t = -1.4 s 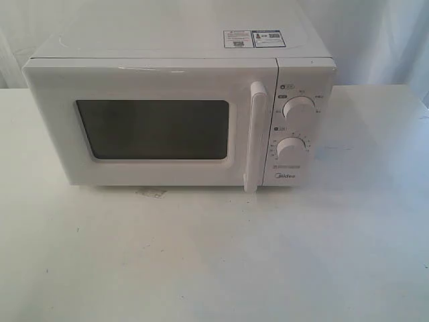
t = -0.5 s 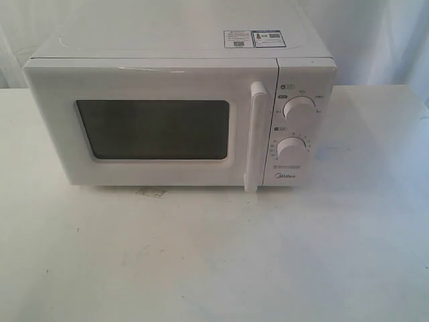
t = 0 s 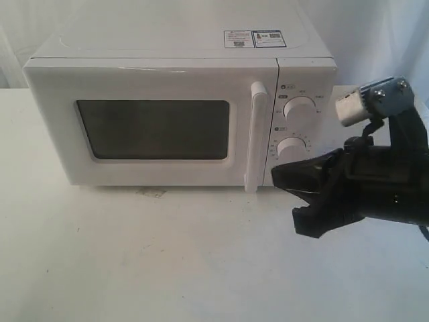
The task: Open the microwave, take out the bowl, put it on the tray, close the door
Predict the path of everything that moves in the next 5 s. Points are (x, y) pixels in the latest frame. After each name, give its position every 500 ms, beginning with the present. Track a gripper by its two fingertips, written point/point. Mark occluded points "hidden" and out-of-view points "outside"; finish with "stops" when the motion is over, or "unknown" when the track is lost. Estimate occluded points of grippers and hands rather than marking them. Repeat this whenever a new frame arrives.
right gripper: (273, 178)/(273, 171) (265, 162)/(273, 147) (258, 146)/(272, 124) (250, 129)/(271, 100) (242, 127)/(261, 105) (232, 130)/(255, 109) (234, 122)/(250, 109) (236, 114)/(247, 109) (238, 113)/(248, 108) (241, 111)/(249, 107) (235, 122)/(244, 116)

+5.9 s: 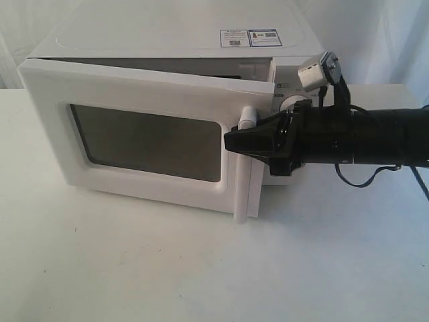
white microwave door: (149, 135) (145, 147) (130, 175) (99, 199) (72, 202) (54, 204) (46, 205) (42, 205) stops
right gripper: (225, 142)/(235, 133) (223, 171)/(230, 161) (225, 207)/(227, 196) (223, 194)/(224, 184) (165, 205)/(178, 184) (88, 251)/(111, 222) (93, 239)/(118, 207) (127, 205)/(153, 173) (161, 216)/(180, 183) (196, 227)/(208, 194) (200, 205)/(209, 173)

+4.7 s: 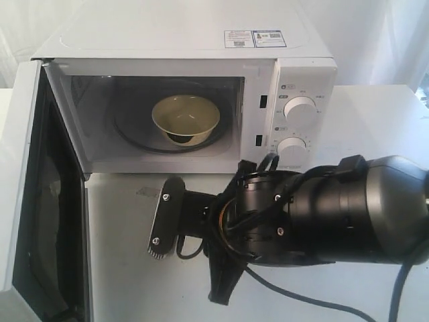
cream bowl: (186, 120) (186, 120) (186, 120) (186, 120) (186, 119) (184, 118) (175, 115) hidden (283, 209) (305, 203) (306, 211)
right gripper: (209, 231)/(219, 198) (194, 187)/(202, 156) (182, 149)/(188, 122) (181, 142)/(186, 121) (179, 135)/(183, 120) (177, 130)/(179, 120) (168, 135)/(170, 126) (198, 186)/(200, 178) (263, 219)/(266, 212) (282, 219)/(286, 212) (283, 224)/(286, 217)

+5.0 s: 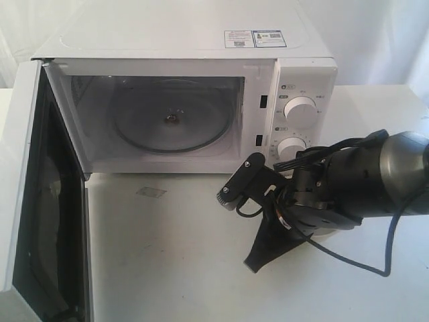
white microwave door: (42, 205) (42, 205) (42, 205) (42, 205) (42, 205) (42, 205) (42, 205) (42, 205) (42, 205) (62, 196) (121, 168)
right gripper: (283, 224)/(286, 217) (267, 235)/(296, 207) (234, 215)/(262, 189) (206, 205)/(234, 180) (199, 232)/(227, 207) (199, 237)/(225, 212) (200, 241)/(225, 215) (198, 239)/(223, 213) (194, 234)/(216, 215) (192, 216)/(197, 207) (218, 205)/(223, 193)

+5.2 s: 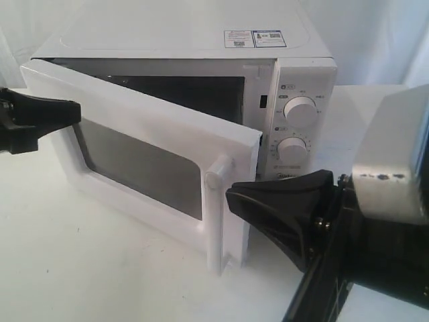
white microwave door: (144, 158) (152, 142) (154, 136) (155, 130) (156, 129) (155, 130) (155, 128) (155, 125) stops
left gripper: (80, 114)/(79, 107) (94, 99)/(93, 93) (110, 87)/(108, 81) (121, 102)/(120, 95) (116, 121)/(115, 115) (110, 146)/(110, 140) (109, 151)/(109, 145) (109, 151)/(109, 144) (104, 150)/(103, 144) (77, 149)/(76, 142) (76, 149)/(76, 142)
right gripper: (228, 201)/(234, 188) (192, 241)/(199, 227) (141, 265)/(149, 250) (131, 208)/(138, 197) (168, 148)/(175, 143) (184, 112)/(192, 110) (184, 100)/(192, 98) (181, 92)/(189, 91) (180, 90)/(188, 89) (187, 108)/(195, 105) (187, 108)/(195, 105)

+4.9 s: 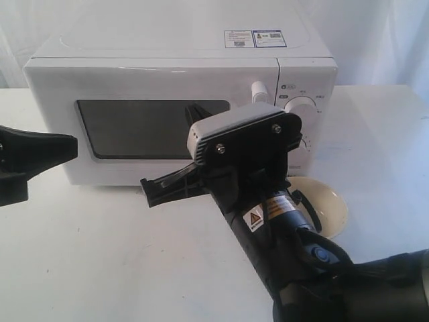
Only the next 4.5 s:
right gripper: (187, 108)/(195, 105) (189, 106)/(198, 103) (194, 103)/(202, 99) (220, 99)/(228, 91) (317, 129)/(322, 121) outside outside outside outside outside

